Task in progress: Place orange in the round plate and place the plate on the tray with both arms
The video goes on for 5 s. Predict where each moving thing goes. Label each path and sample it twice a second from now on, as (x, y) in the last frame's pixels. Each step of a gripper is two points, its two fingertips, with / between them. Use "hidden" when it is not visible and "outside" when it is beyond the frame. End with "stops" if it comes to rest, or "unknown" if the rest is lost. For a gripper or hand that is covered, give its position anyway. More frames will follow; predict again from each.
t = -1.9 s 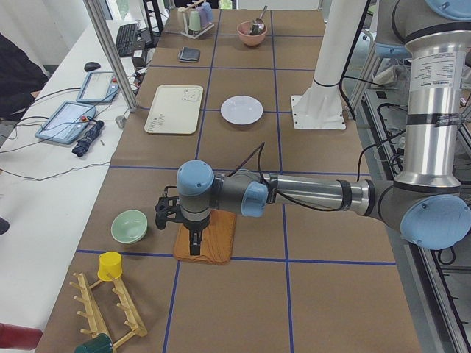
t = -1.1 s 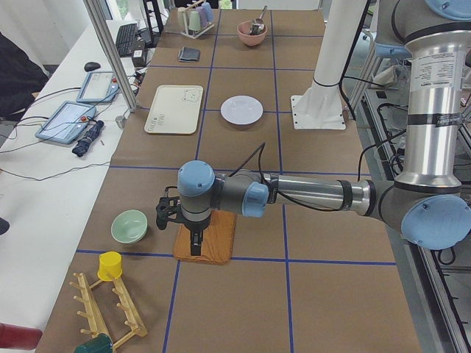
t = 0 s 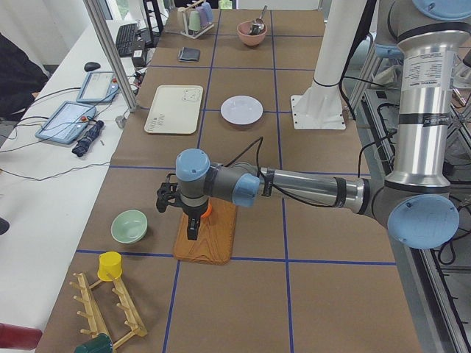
orange: (203, 209) (203, 209) (203, 209) (203, 208) (203, 208) (203, 201) (208, 154) (226, 117) (239, 105) (242, 108) (242, 108)
robot's left gripper: (194, 235)/(199, 211) (199, 207)/(203, 188) (201, 210)/(204, 192) (201, 214)/(204, 196) (199, 218)/(202, 200) (198, 210)/(201, 196) (202, 162)/(202, 150) (226, 120)/(224, 110) (242, 109)/(238, 101) (242, 113)/(238, 105) (241, 113)/(238, 101)
robot's right gripper: outside (232, 1)/outside (232, 2)/outside (231, 2)/outside (231, 2)/outside (231, 2)/outside (231, 3)/outside (232, 3)/outside (231, 3)/outside (229, 3)/outside (223, 12)/(223, 8)

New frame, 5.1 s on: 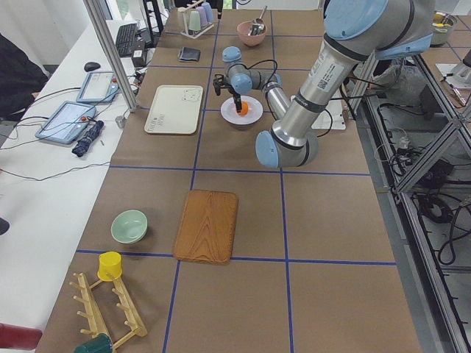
orange: (242, 108) hidden hidden hidden hidden hidden hidden (240, 111) (234, 117) (230, 123) hidden
round white plate: (241, 110) (241, 110) (241, 110) (241, 110) (241, 110) (241, 110) (241, 110) (240, 111) (236, 113) (229, 114) (203, 101)
robot's left gripper: (238, 113)/(235, 100) (210, 119)/(208, 105) (184, 133)/(183, 117) (177, 142)/(177, 125) (173, 148)/(175, 131) (173, 151)/(175, 134) (175, 154)/(176, 137) stops
robot's right gripper: (221, 20)/(222, 17) (218, 51)/(222, 51) (226, 72)/(231, 74) (234, 84)/(238, 87) (238, 91)/(242, 94) (241, 95)/(245, 98) (243, 98)/(246, 100) (242, 100)/(245, 102) (241, 101)/(243, 102) (233, 98)/(234, 98) (211, 85)/(211, 85)

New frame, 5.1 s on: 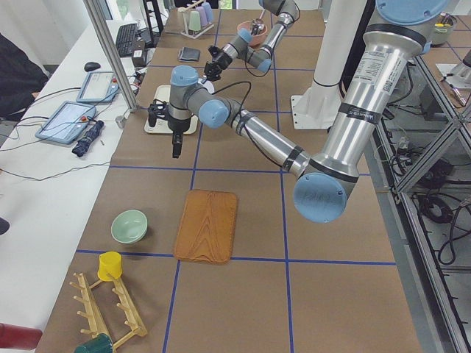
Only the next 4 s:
round white plate: (195, 98) (177, 100) stops
robot's left gripper: (175, 157)/(176, 141) (175, 158)/(176, 141) (175, 158)/(176, 141) (176, 159)/(176, 142) (176, 164)/(177, 146) (183, 204)/(190, 184) (195, 250)/(201, 225) (206, 268)/(208, 241) (207, 271)/(209, 243)
robot's right gripper: (201, 83)/(202, 83) (183, 85)/(184, 86) (183, 89)/(184, 90) (190, 81)/(196, 80) (201, 45)/(206, 40) (222, 15)/(221, 7) (235, 7)/(234, 0) (239, 4)/outside (239, 3)/outside

